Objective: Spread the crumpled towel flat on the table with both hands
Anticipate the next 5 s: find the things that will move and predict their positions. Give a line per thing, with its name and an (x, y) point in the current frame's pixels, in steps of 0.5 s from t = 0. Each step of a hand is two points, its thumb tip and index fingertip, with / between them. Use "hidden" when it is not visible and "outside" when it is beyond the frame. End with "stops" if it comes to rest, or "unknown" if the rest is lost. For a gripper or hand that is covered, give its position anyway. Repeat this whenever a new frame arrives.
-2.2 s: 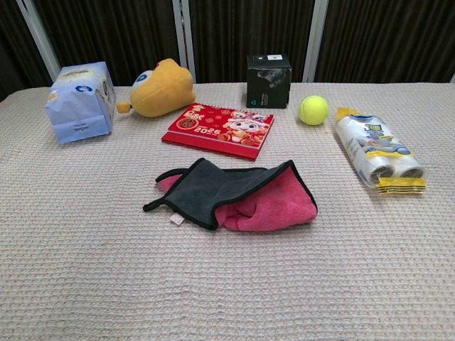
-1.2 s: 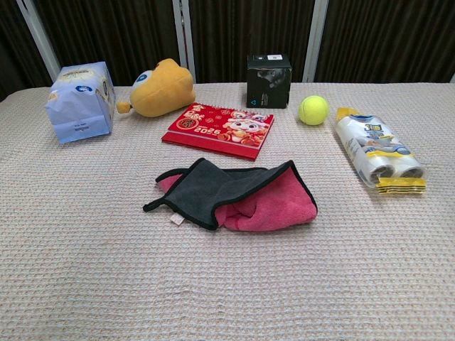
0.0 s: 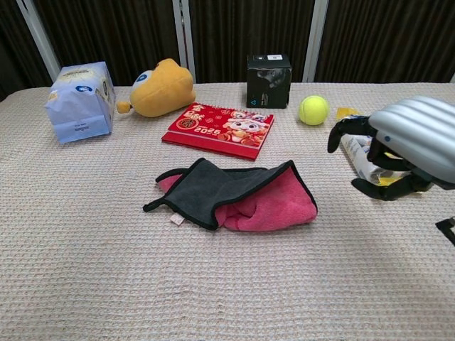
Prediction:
grey and pink towel: (235, 197) (235, 197) (235, 197) (235, 197) (235, 198) (238, 198) (245, 193) (247, 184) (244, 173) (241, 162) (242, 158)
left hand: outside outside outside outside outside outside outside (1, 193)/(18, 136) (40, 192)/(54, 144) (95, 195)/(103, 161) (139, 205)/(147, 155)
right hand: (353, 182)/(331, 151) (317, 183)/(299, 156) (299, 183)/(284, 157) (291, 188)/(278, 165) (288, 193)/(286, 183) (296, 185)/(296, 176) (294, 161)/(296, 151) (278, 136)/(280, 126) (261, 116)/(263, 106) (243, 99)/(246, 88) (246, 91)/(249, 81)

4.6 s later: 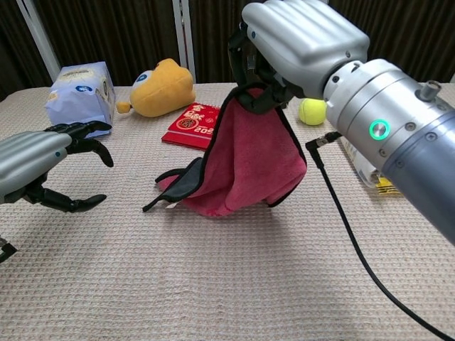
grey and pink towel: (240, 160) (242, 157) (243, 156) (246, 156) (249, 157) (251, 161) (246, 161) (238, 155) (237, 136) (239, 115) (239, 103)
left hand: (105, 197)/(112, 166) (147, 207)/(156, 153) (164, 201)/(168, 156) (181, 210)/(183, 166) (178, 198)/(175, 185) (170, 182)/(165, 172) (152, 163)/(147, 153) (135, 137)/(131, 128) (133, 96)/(129, 84) (146, 57)/(142, 41) (166, 38)/(161, 21)
right hand: (239, 96)/(242, 85) (247, 90)/(250, 80) (253, 90)/(256, 79) (259, 91)/(262, 80) (267, 92)/(269, 81) (275, 101)/(279, 90) (291, 107)/(295, 96) (308, 108)/(313, 97) (312, 83)/(317, 71) (304, 45)/(310, 33) (291, 16)/(298, 8)

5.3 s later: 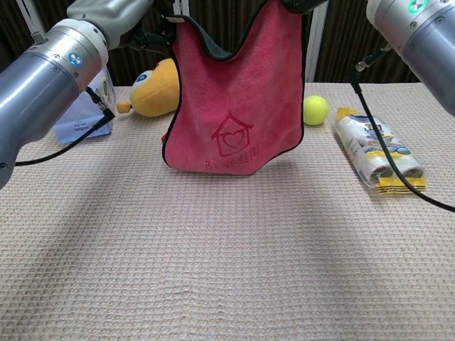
grey and pink towel: (237, 95) (241, 81) (244, 69) (247, 74) (250, 116) (247, 136) (243, 151) (244, 171) (241, 178) (238, 185) (236, 192)
left hand: (173, 32)/(168, 16) (175, 13)/(171, 0) (176, 6)/(172, 0) (175, 18)/(172, 14) (176, 64)/(173, 50) (158, 95)/(154, 81) (154, 119)/(151, 107) (150, 147)/(149, 137) (136, 167)/(136, 156) (119, 188)/(121, 177) (119, 199)/(130, 189)
right hand: (284, 1)/(290, 0) (289, 0)/(295, 0) (289, 0)/(295, 0) (292, 14)/(298, 11) (306, 48)/(313, 37) (315, 99)/(321, 90) (326, 143)/(332, 135) (332, 189)/(338, 180) (329, 217)/(334, 208) (325, 245)/(330, 237) (332, 257)/(330, 247)

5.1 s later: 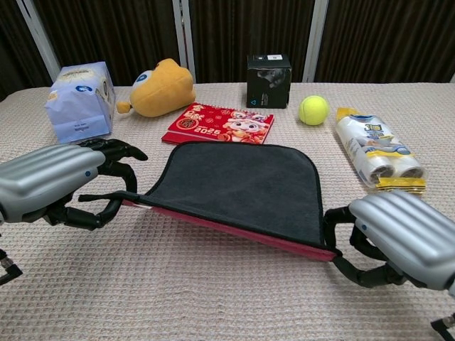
grey and pink towel: (236, 194) (233, 206) (229, 212) stops
left hand: (119, 201)/(132, 191) (115, 198)/(141, 180) (99, 243)/(127, 164) (47, 213)/(63, 124) outside outside (3, 173)/(6, 82) (6, 176)/(14, 83) (8, 180)/(19, 86) (11, 184)/(23, 89) (12, 186)/(25, 92)
right hand: (334, 259)/(331, 248) (343, 266)/(309, 198) (350, 272)/(316, 203) (343, 284)/(316, 232) (315, 304)/(298, 269) (299, 300)/(280, 262) (288, 292)/(268, 253) (279, 291)/(261, 249) (273, 291)/(264, 255) (270, 282)/(270, 268) (272, 275)/(270, 267)

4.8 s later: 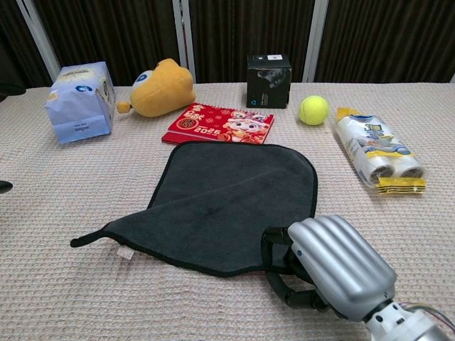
grey and pink towel: (227, 209) (228, 210) (230, 211) (232, 210) (237, 213) stops
left hand: (11, 185)/(25, 91) (13, 187)/(26, 92) (14, 189)/(29, 94) (16, 193)/(31, 97) (17, 195)/(33, 99) (16, 195)/(33, 99) (22, 201)/(42, 107) (34, 195)/(70, 127) (66, 197)/(121, 166) (124, 238)/(176, 216) (138, 271)/(187, 255)
right hand: (269, 274)/(267, 266) (276, 276)/(275, 269) (300, 269)/(299, 262) (321, 264)/(320, 256) (332, 272)/(316, 256) (342, 272)/(316, 201) (397, 234)/(375, 160) (444, 204)/(427, 125) (454, 196)/(440, 113) (454, 188)/(446, 107) (454, 187)/(448, 106)

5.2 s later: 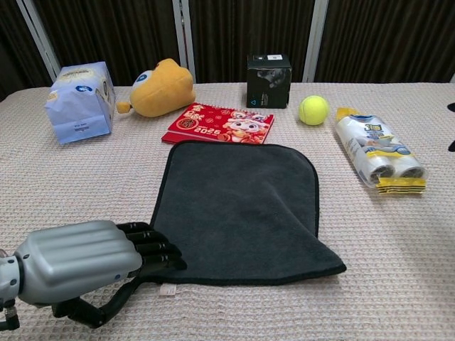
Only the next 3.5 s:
grey and pink towel: (236, 215) (232, 221) (230, 222) (228, 224) stops
left hand: (137, 281)/(186, 267) (119, 284)/(167, 272) (100, 296)/(157, 279) (86, 305)/(149, 283) (76, 313)/(141, 287) (37, 314)/(132, 228) (60, 261)/(107, 150) outside
right hand: (454, 188)/(448, 107) (454, 188)/(448, 107) (454, 189)/(448, 108) (454, 191)/(446, 110) (454, 193)/(444, 112) (454, 199)/(444, 117) (454, 206)/(444, 121) outside

